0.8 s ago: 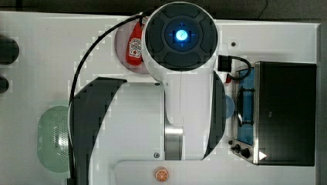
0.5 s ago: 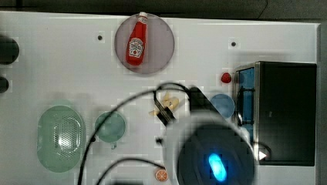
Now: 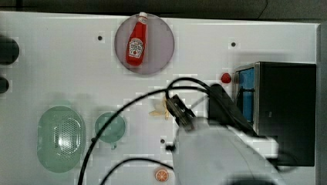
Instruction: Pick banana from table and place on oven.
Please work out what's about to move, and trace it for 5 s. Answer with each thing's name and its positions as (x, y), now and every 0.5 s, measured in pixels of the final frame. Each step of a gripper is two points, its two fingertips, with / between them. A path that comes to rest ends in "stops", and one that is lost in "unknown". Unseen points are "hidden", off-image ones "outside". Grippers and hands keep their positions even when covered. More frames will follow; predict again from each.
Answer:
peeled yellow banana: (165, 106) (165, 106) (165, 106) (165, 106) hidden hidden hidden (187, 82) hidden hidden hidden
gripper: (201, 138)/(178, 106) (189, 120)/(172, 98) (183, 118)/(168, 100) (173, 123)/(160, 107) (169, 117)/(158, 104) (163, 115)/(157, 109) (166, 114)/(161, 107) (179, 103)/(172, 94) (255, 103)/(246, 91) (301, 126)/(293, 119) (311, 131)/(296, 120)

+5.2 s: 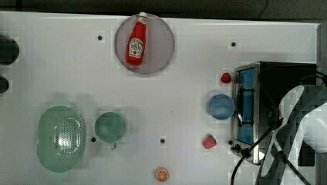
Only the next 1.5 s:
gripper: (312, 129)/(291, 112) (315, 123)/(286, 105) (257, 119)/(228, 92) (176, 105)/(152, 75)

